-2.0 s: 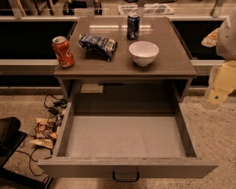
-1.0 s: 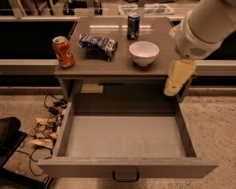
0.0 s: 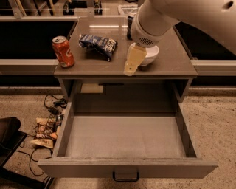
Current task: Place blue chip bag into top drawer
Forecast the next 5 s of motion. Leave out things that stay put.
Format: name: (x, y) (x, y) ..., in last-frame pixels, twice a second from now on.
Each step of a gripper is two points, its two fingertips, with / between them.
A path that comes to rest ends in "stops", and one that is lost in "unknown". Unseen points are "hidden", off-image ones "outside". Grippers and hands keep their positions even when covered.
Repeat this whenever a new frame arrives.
blue chip bag: (98, 45) (98, 45) (98, 45) (98, 45) (98, 45) (97, 46) (94, 48) (94, 48) (94, 48) (94, 44) (97, 28)
robot gripper with yellow fingers: (128, 74)/(133, 24) (121, 66)/(127, 20) (109, 53)/(116, 15) (98, 53)/(106, 20) (86, 54)/(97, 24) (82, 55)/(90, 30) (82, 55)/(87, 35) (84, 50)/(87, 41) (84, 49)/(87, 41) (85, 44)/(87, 37) (88, 27)/(91, 21)

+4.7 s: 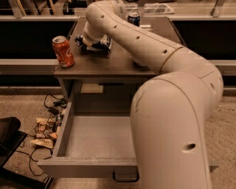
blue chip bag: (94, 43) (99, 21) (109, 7) (120, 3) (128, 11) (134, 38) (138, 68) (133, 81) (133, 85) (130, 112) (129, 119)
robot gripper with yellow fingers: (85, 43)/(87, 36) (90, 19)/(92, 13) outside outside (118, 3)/(121, 0) (126, 33)/(130, 25) (132, 63)/(136, 54) (130, 78)/(134, 69) (128, 82)/(132, 72) (125, 111)/(128, 102) (124, 118)/(127, 109)

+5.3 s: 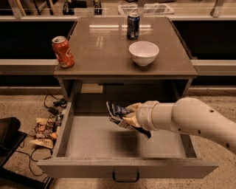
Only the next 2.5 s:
blue chip bag: (128, 119) (123, 127) (118, 136) (115, 141) stops
robot gripper with yellow fingers: (123, 119)/(126, 109) (120, 126)/(130, 103) (118, 133)/(135, 98) (119, 137)/(139, 92) (127, 137)/(145, 87) (153, 133)/(170, 74)

